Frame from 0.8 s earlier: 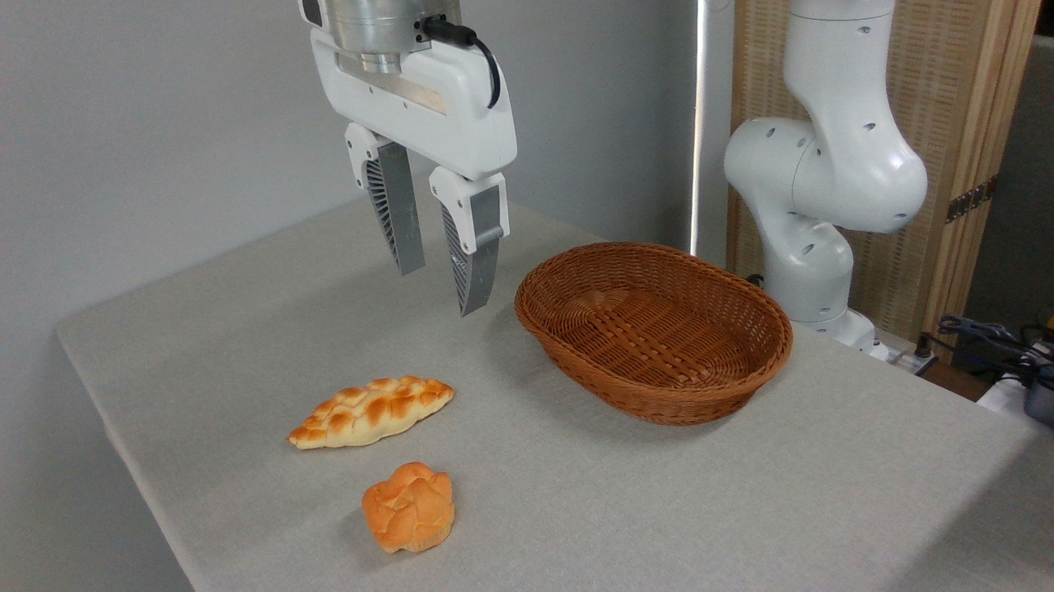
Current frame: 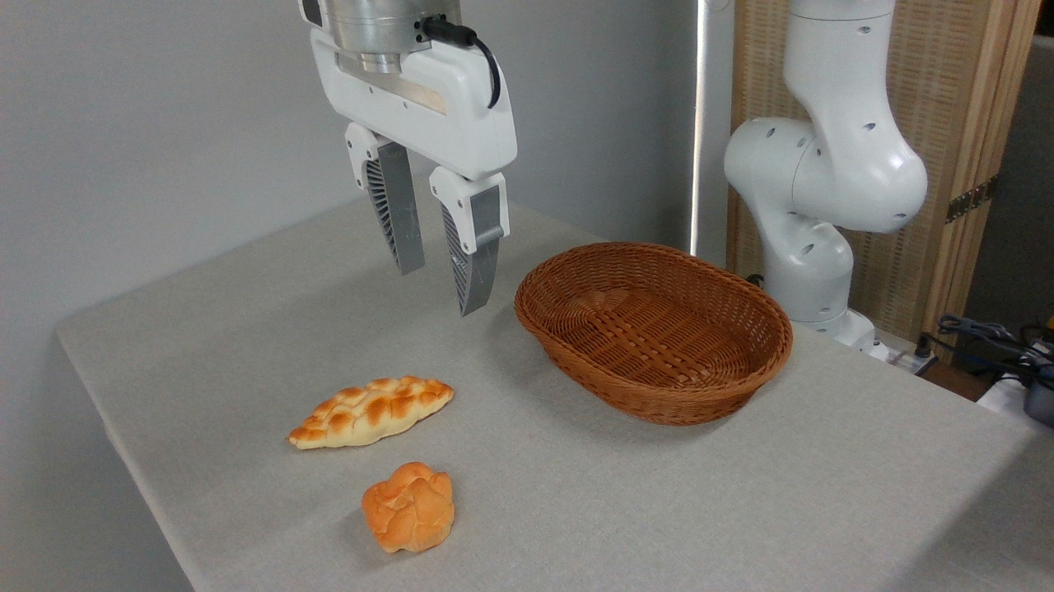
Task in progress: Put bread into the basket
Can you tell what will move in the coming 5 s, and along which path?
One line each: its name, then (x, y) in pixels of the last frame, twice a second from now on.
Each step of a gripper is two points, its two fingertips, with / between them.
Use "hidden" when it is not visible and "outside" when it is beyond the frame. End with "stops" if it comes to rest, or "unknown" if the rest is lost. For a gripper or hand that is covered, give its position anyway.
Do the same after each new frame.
round orange bread roll: (408, 507) (408, 507) (408, 507) (408, 507) (408, 507) (422, 483) (456, 422) (489, 360) (625, 308) (685, 331) (689, 348)
robot gripper: (413, 271)/(474, 311) (377, 340)/(435, 386) (370, 408)/(422, 458) (390, 463)/(437, 512) (393, 486)/(434, 531) (410, 464)/(442, 500) (443, 402)/(470, 430) (476, 340)/(497, 360) (612, 293)/(632, 310) (673, 320)/(692, 336) (675, 334)/(701, 356)

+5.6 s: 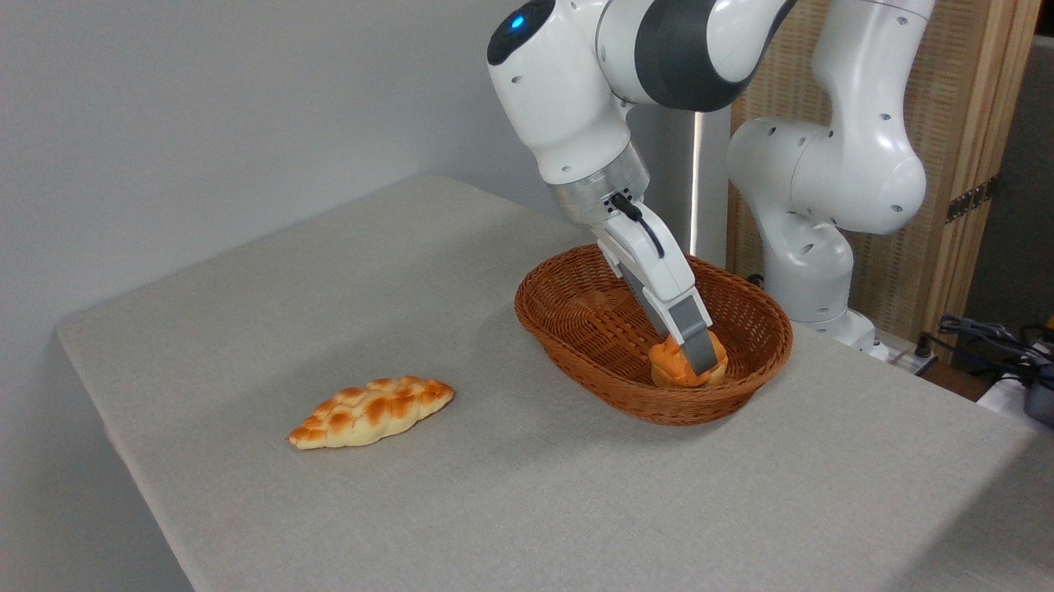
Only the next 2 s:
robot gripper: (667, 334)/(706, 368) (564, 288)/(611, 326) (456, 266)/(511, 307) (413, 271)/(472, 311) (414, 271)/(473, 311)

